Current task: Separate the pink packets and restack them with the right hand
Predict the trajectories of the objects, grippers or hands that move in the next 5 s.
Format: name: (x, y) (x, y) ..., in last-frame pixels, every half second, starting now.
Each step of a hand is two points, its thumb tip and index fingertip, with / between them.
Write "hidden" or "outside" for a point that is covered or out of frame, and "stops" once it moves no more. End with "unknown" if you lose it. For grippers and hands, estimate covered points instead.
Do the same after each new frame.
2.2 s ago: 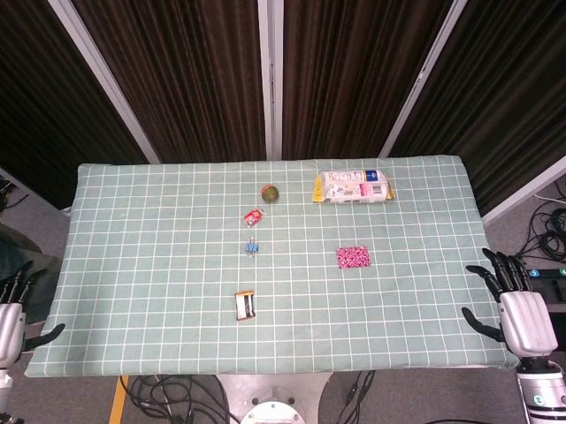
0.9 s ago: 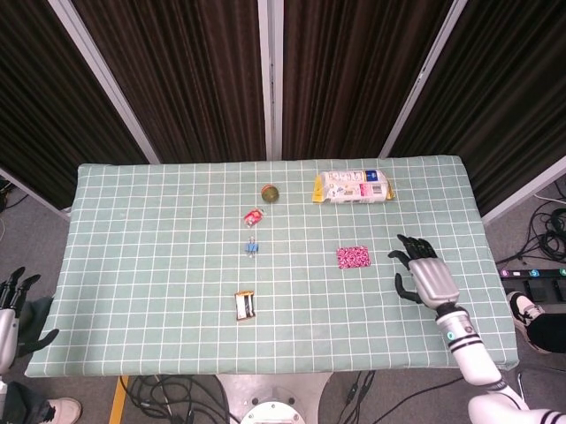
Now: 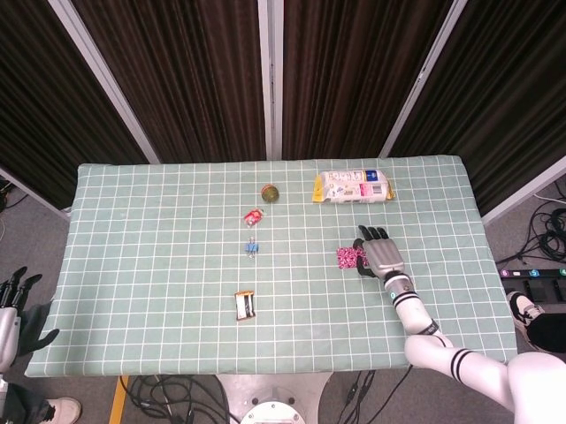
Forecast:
pink patterned packet: (353, 257) (353, 267) (363, 289) (367, 293) stops
pink patterned packet: (353, 257) (354, 262) (356, 267) (356, 269) (356, 269) (371, 264) (376, 262) (379, 261) (393, 260) stops
right hand: (359, 257)/(355, 246) (359, 268)/(354, 256) (370, 290)/(363, 277) (357, 286)/(351, 273) (348, 283)/(342, 271) (364, 281)/(360, 268) (371, 280)/(366, 268) (373, 279)/(367, 268) (373, 275)/(368, 257) (362, 275)/(354, 247) (359, 269)/(350, 242)

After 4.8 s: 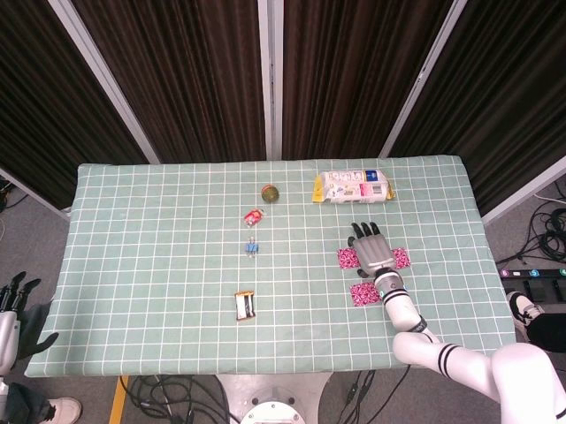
pink patterned packet: (354, 257) (353, 257) (352, 259) (352, 259) (353, 258) (364, 284) (366, 292) stops
right hand: (359, 271)/(349, 243) (360, 267)/(351, 243) (359, 269)/(349, 245) (358, 268)/(349, 244) (360, 268)/(351, 243) (372, 295)/(363, 269) (378, 302)/(369, 276) (374, 302)/(365, 276) (379, 296)/(371, 269) (392, 276)/(386, 249) (394, 270)/(388, 245)

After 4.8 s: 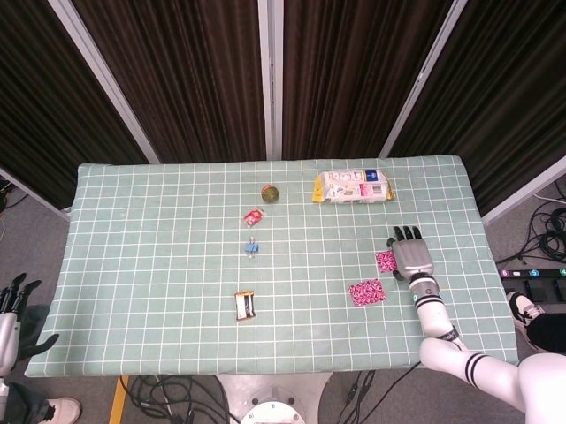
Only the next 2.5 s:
pink patterned packet: (393, 260) (392, 259) (385, 265) (365, 294) stops
right hand: (394, 271)/(388, 245) (394, 269)/(387, 246) (387, 276)/(382, 252) (372, 305)/(364, 278) stops

